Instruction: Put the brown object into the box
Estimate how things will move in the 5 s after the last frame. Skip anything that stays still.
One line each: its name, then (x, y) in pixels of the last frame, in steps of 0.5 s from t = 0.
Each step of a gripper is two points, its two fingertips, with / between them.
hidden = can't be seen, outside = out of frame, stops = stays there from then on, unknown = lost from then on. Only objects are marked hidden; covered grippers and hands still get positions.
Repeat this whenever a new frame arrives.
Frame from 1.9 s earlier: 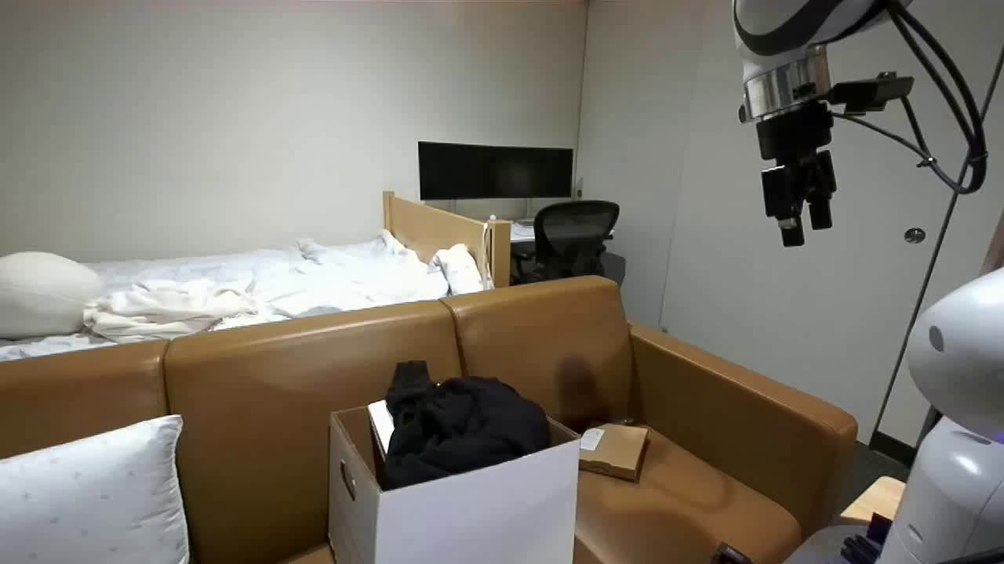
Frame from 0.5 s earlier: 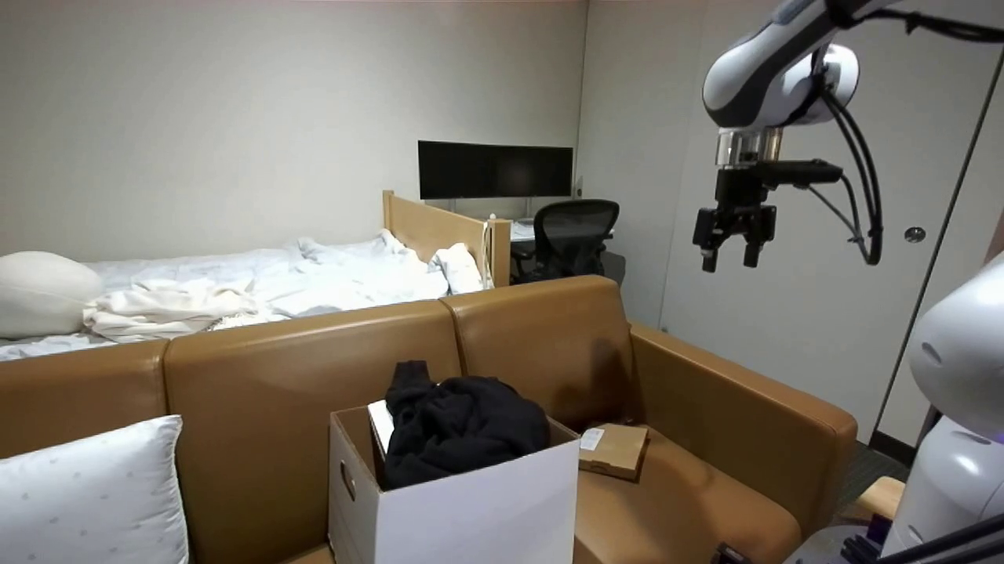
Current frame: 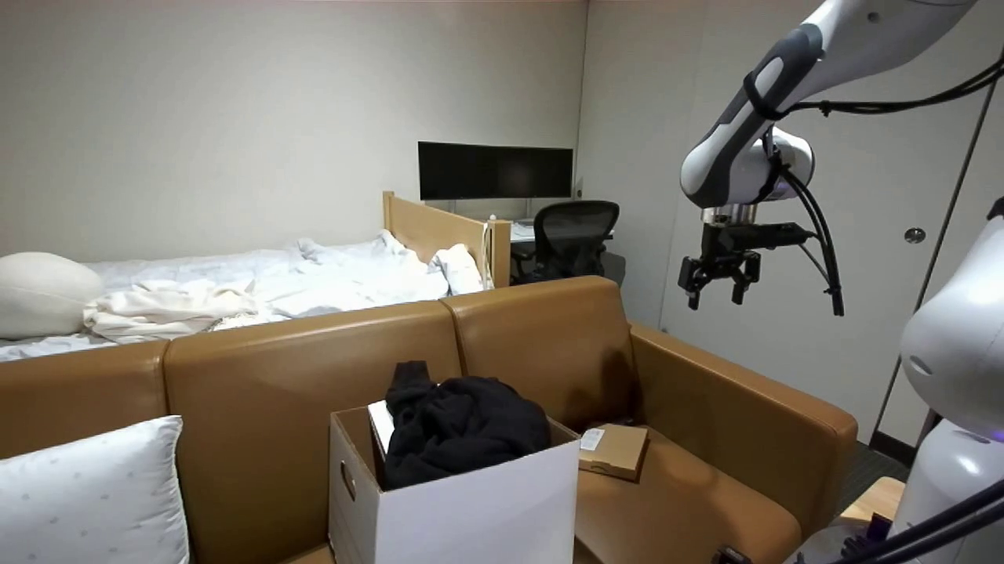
gripper: (736, 303)/(695, 308) (718, 320)/(678, 324) (707, 375)/(669, 383) (708, 387)/(671, 396) (687, 428)/(650, 432) (681, 445)/(644, 441) (662, 453)/(626, 448) (650, 465)/(614, 460) (646, 471)/(610, 464) (649, 476)/(612, 471) (656, 481)/(619, 482)

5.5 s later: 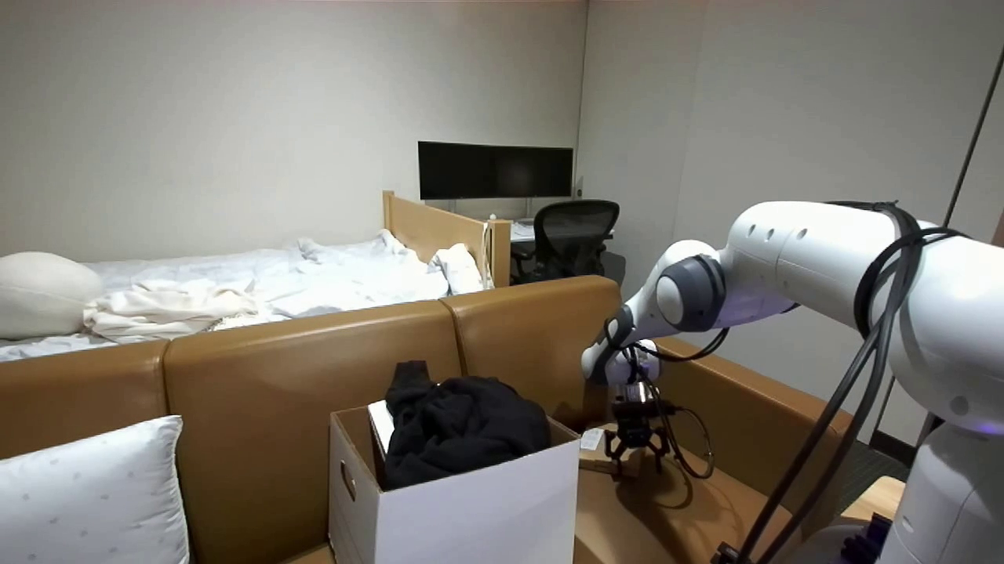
gripper: (659, 472)/(623, 475) (659, 468)/(623, 472) (670, 462)/(635, 467) (675, 437)/(641, 443) (647, 366)/(615, 368) (654, 360)/(621, 360) (680, 440)/(647, 441) (670, 476)/(635, 476) (659, 470)/(624, 471) (656, 478)/(621, 483) (647, 471)/(614, 476)

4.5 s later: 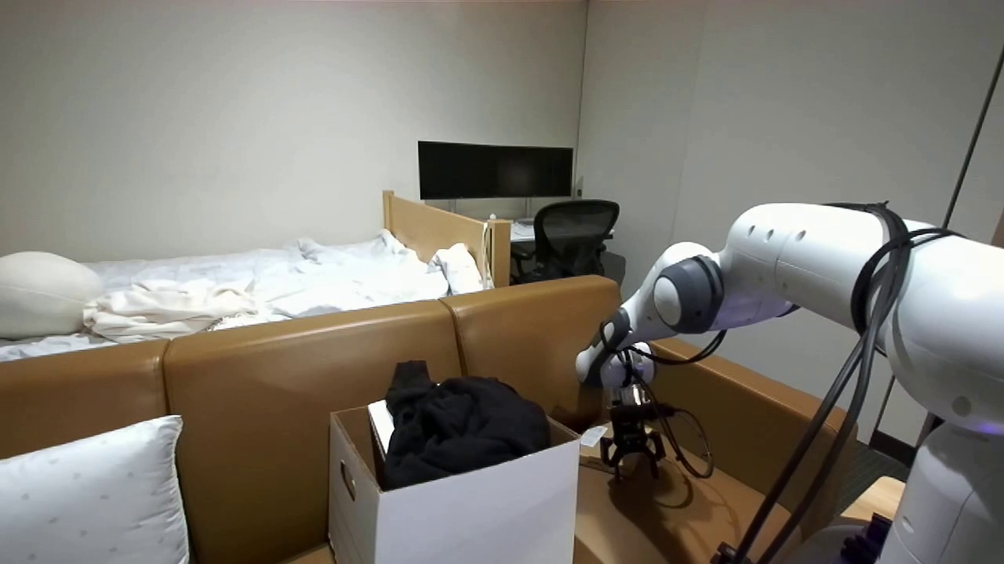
flat brown cardboard box: (613, 447) (615, 442) (626, 429) (631, 426) stops
gripper: (656, 478)/(621, 483) (648, 471)/(614, 477) (647, 446)/(615, 451) (648, 435)/(617, 441) (653, 439)/(622, 450) (654, 441)/(627, 457) (651, 435)/(625, 451) (645, 432)/(622, 446) stops

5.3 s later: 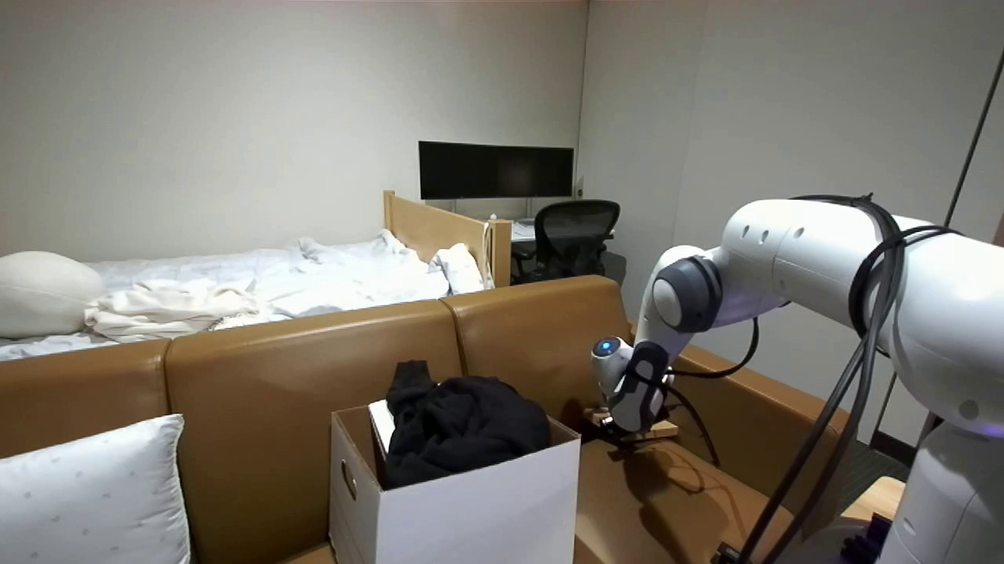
gripper: (647, 429)/(621, 440) (651, 432)/(620, 438) (653, 427)/(621, 431) (668, 397)/(636, 403) (708, 360)/(675, 366) (717, 366)/(684, 375) (689, 386)/(659, 400) (651, 398)/(625, 416) (642, 403)/(616, 420) (601, 415)/(579, 435) (626, 420)/(607, 444)

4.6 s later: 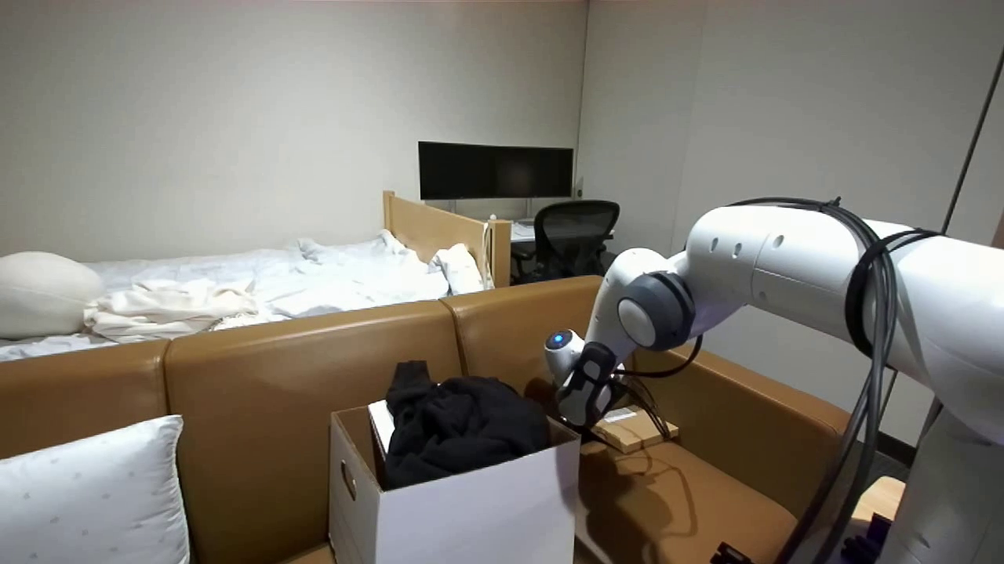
flat brown cardboard box: (632, 429) (632, 429) (632, 429) (632, 429) (632, 429) (633, 422) (634, 419) (634, 417) (633, 416) (628, 417) (626, 407)
gripper: (601, 415)/(580, 436) (630, 422)/(612, 447) (637, 428)/(618, 453) (650, 430)/(630, 455) (650, 429)/(629, 453) (652, 407)/(634, 432) (650, 411)/(636, 429) (646, 414)/(640, 422) (644, 410)/(638, 417) (634, 410)/(626, 415) (630, 407)/(622, 412)

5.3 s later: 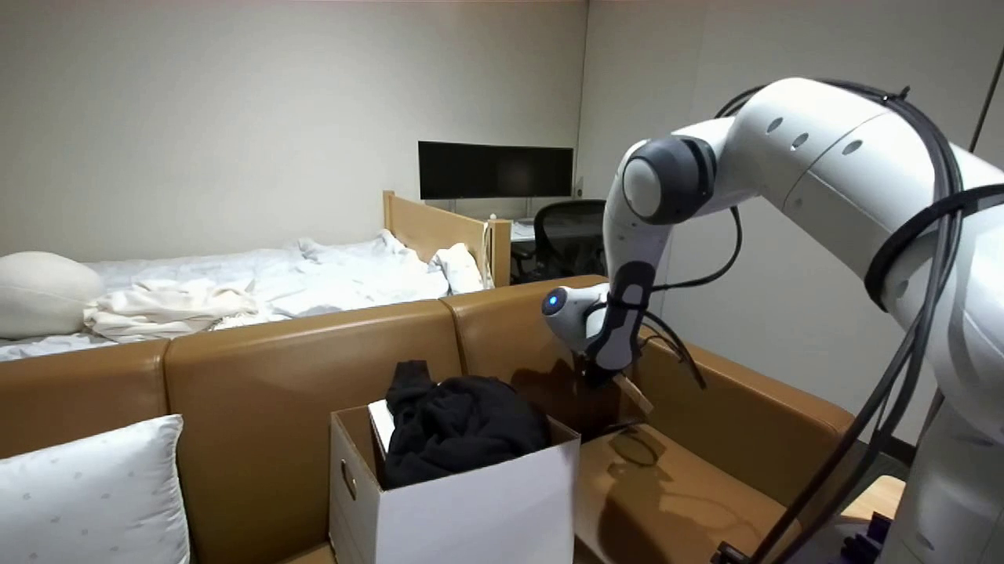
flat brown cardboard box: (617, 381) (619, 326) (608, 333) (598, 337) (574, 314) (535, 276) (505, 340) (479, 376) (452, 376) (445, 383) (445, 392)
gripper: (622, 377)/(615, 383) (636, 319)/(629, 325) (639, 327)/(633, 333) (617, 341)/(610, 347) (603, 322)/(597, 328) (557, 240)/(550, 247) (540, 339)/(537, 348) (516, 361)/(516, 372) (488, 353)/(490, 364) (477, 336)/(481, 360) (484, 295)/(490, 332)

